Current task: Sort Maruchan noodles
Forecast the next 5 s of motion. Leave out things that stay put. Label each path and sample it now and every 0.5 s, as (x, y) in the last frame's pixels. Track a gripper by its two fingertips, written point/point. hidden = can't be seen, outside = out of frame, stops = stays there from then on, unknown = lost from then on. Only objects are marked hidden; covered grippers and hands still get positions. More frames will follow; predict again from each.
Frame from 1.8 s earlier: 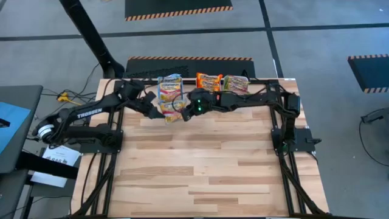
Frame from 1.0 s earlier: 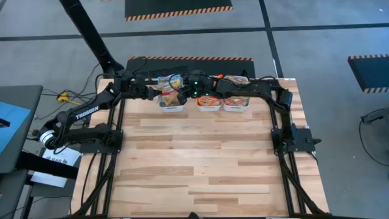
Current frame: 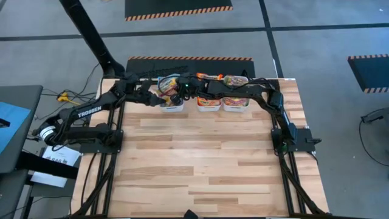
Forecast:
robot's left gripper: (165, 100)/(166, 100) (167, 105)/(169, 105) (167, 108)/(170, 107) (168, 108)/(170, 107) (171, 104)/(173, 104) (174, 99)/(176, 99) (175, 96)/(177, 96) (176, 101)/(178, 101) (177, 100)/(179, 101) (176, 104)/(179, 105) (177, 105)/(179, 106)
robot's right gripper: (175, 87)/(175, 87) (171, 98)/(172, 98) (172, 103)/(174, 101) (173, 102)/(178, 98) (174, 106)/(178, 104) (177, 101)/(181, 99) (177, 101)/(181, 99) (186, 90)/(190, 88) stops

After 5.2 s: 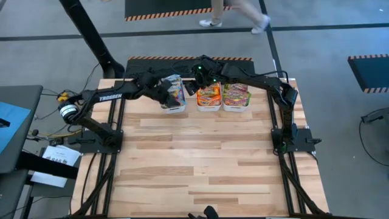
robot's left gripper: (179, 103)/(181, 104) (178, 95)/(178, 96) (164, 97)/(164, 101) (159, 117)/(158, 121) (156, 125)/(156, 129) (156, 127)/(156, 131) (156, 128)/(156, 130) (156, 129)/(157, 132) (156, 125)/(157, 129) stops
robot's right gripper: (187, 88)/(191, 85) (187, 87)/(191, 84) (197, 79)/(199, 75) (208, 90)/(211, 86) (214, 104)/(214, 100) (225, 113)/(225, 108) (238, 116)/(238, 111) (243, 116)/(245, 112) stops

